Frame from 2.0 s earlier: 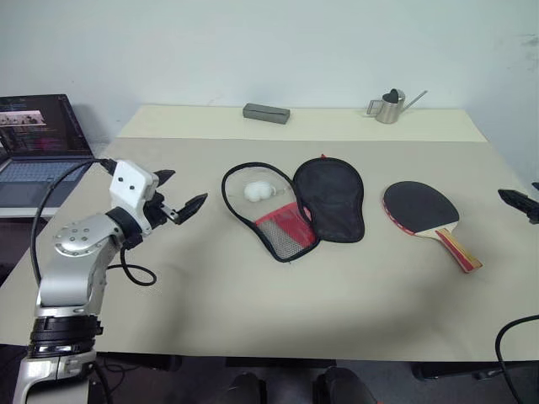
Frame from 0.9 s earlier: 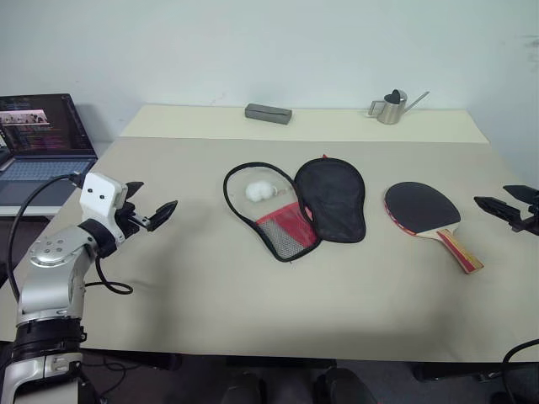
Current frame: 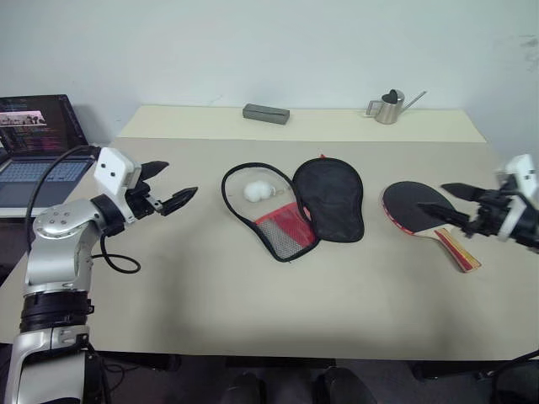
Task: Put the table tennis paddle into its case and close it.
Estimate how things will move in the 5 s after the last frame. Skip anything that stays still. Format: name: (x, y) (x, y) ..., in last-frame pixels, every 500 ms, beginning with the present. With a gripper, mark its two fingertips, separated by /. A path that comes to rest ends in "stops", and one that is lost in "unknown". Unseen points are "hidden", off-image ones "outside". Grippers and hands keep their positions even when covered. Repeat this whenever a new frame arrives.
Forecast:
black and red paddle case: (296, 207) (296, 207) (296, 207) (296, 207) (296, 207) (294, 206) (300, 213) (304, 217) stops
left gripper: (169, 163)/(198, 188) (205, 173)/(227, 201) (213, 172)/(234, 201) (219, 169)/(239, 199) (243, 183)/(256, 215) (246, 195)/(255, 230) (250, 206)/(257, 242) (253, 210)/(259, 246) (252, 210)/(258, 245) (253, 209)/(259, 244) (258, 206)/(263, 242)
right gripper: (417, 205)/(440, 186) (360, 209)/(380, 193) (347, 220)/(368, 207) (341, 226)/(362, 215) (351, 221)/(360, 216) (354, 221)/(359, 218) (361, 230)/(366, 227) (367, 235)/(372, 231) (354, 240)/(374, 229) (393, 213)/(417, 199) (414, 221)/(436, 209)

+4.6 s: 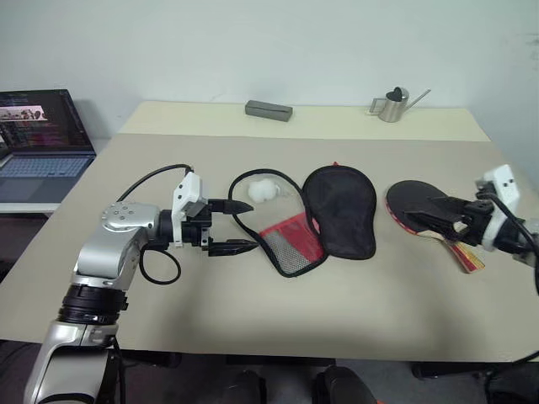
table tennis paddle: (426, 216) (426, 216) (426, 215) (425, 211) (417, 193) (390, 181) (343, 190) (333, 192) (334, 199) (339, 200) (339, 202)
left gripper: (254, 209)/(259, 244) (259, 205)/(264, 241) (265, 202)/(269, 239) (266, 199)/(271, 236) (255, 199)/(263, 236) (247, 200)/(257, 235) (244, 199)/(256, 233) (245, 197)/(257, 232) (245, 196)/(257, 230) stops
right gripper: (404, 213)/(428, 199) (416, 223)/(437, 212) (428, 233)/(447, 225) (436, 239)/(453, 233) (428, 223)/(445, 219) (401, 213)/(416, 208) (351, 221)/(364, 216) (343, 225)/(355, 218) (341, 230)/(352, 222) (344, 231)/(355, 223) (339, 234)/(356, 224)

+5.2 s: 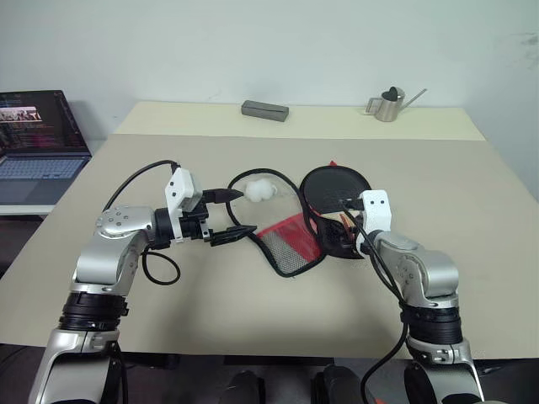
table tennis paddle: (339, 203) (339, 203) (340, 203) (341, 203) (343, 204) (350, 205) (347, 204) stops
black and red paddle case: (304, 218) (304, 218) (304, 218) (304, 218) (306, 218) (312, 219) (314, 213) (320, 209) (326, 206) (339, 203) (343, 209)
white plush zipper charm: (262, 190) (262, 190) (262, 190) (263, 190) (265, 190) (273, 189) (269, 187) (269, 186) hidden hidden (269, 185)
left gripper: (244, 194)/(258, 227) (227, 193)/(241, 215) (211, 203)/(216, 209) (205, 209)/(206, 211) (214, 204)/(216, 206) (237, 205)/(240, 207) (266, 193)/(267, 195) (285, 185)/(286, 187) (296, 186)/(298, 189) (313, 187)/(315, 189) (331, 197)/(333, 200)
right gripper: (335, 236)/(358, 224) (342, 201)/(373, 193) (339, 208)/(365, 188) (336, 227)/(354, 197) (340, 234)/(354, 199) (347, 242)/(360, 207) (353, 243)/(367, 207) (367, 238)/(385, 202) (383, 232)/(402, 197) (399, 227)/(422, 193) (400, 237)/(424, 202)

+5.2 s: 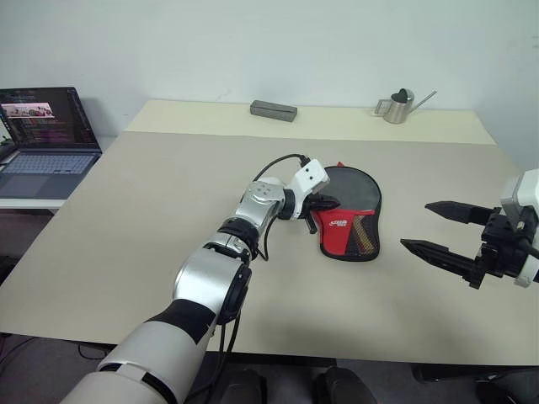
table tennis paddle: (346, 204) (346, 204) (346, 204) (345, 204) (342, 203) (339, 202) (339, 205) (339, 217) (340, 238) (344, 255) (351, 262)
black and red paddle case: (344, 212) (344, 212) (344, 212) (344, 212) (342, 211) (339, 209) (338, 212) (338, 227) (339, 249) (343, 266) (350, 274)
white plush zipper charm: (269, 185) hidden (270, 186) (270, 186) (268, 185) (265, 184) (265, 183) (271, 181) (278, 188) (282, 197) (286, 203)
left gripper: (339, 201)/(340, 204) (307, 180)/(308, 183) (268, 193)/(269, 196) (275, 192)/(275, 195) (280, 194)/(280, 198) (284, 199)/(284, 202) (283, 208)/(283, 212) (276, 227)/(276, 230) (278, 251)/(277, 255) (279, 271)/(278, 274) (282, 278)/(282, 281)
right gripper: (400, 241)/(424, 206) (387, 223)/(409, 196) (365, 206)/(387, 192) (361, 215)/(385, 206) (358, 220)/(378, 214) (359, 218)/(368, 215) (358, 221)/(363, 219) (357, 237)/(362, 234) (357, 259)/(362, 257) (361, 277)/(366, 275) (370, 285)/(375, 282)

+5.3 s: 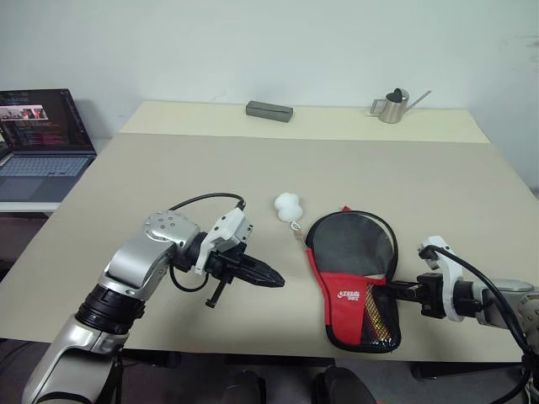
left gripper: (285, 282)/(284, 285) (287, 284)/(286, 288) (286, 279)/(285, 283) (274, 252)/(274, 255) (255, 224)/(255, 227) (254, 209)/(254, 213) (254, 200)/(261, 211) (250, 199)/(269, 217) (266, 195)/(287, 209) (276, 198)/(297, 213) (282, 205)/(301, 218)
right gripper: (375, 290)/(380, 287) (373, 290)/(385, 286) (380, 278)/(400, 267) (362, 254)/(380, 228) (331, 249)/(345, 218) (318, 256)/(332, 229) (315, 258)/(330, 233) (313, 258)/(328, 233) (310, 260)/(324, 235) (308, 260)/(323, 235) (312, 262)/(328, 235)

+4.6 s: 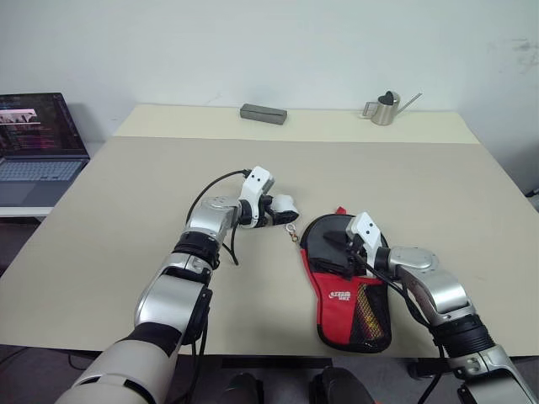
white plush zipper charm: (285, 207) (291, 208) (296, 210) (300, 210) (304, 209) (304, 203) (304, 198) hidden hidden hidden hidden
left gripper: (277, 199)/(299, 215) (285, 207)/(301, 218) (296, 213)/(301, 217) (301, 212)/(306, 217) (305, 211)/(309, 215) (306, 205)/(310, 209) (308, 198)/(313, 202) (315, 195)/(319, 199) (320, 193)/(324, 197) (321, 194)/(325, 198) (328, 191)/(332, 195)
right gripper: (307, 260)/(323, 235) (313, 261)/(329, 235) (316, 260)/(334, 237) (318, 259)/(336, 237) (316, 257)/(334, 236) (314, 258)/(332, 237) (314, 262)/(333, 240) (314, 266)/(333, 244) stops

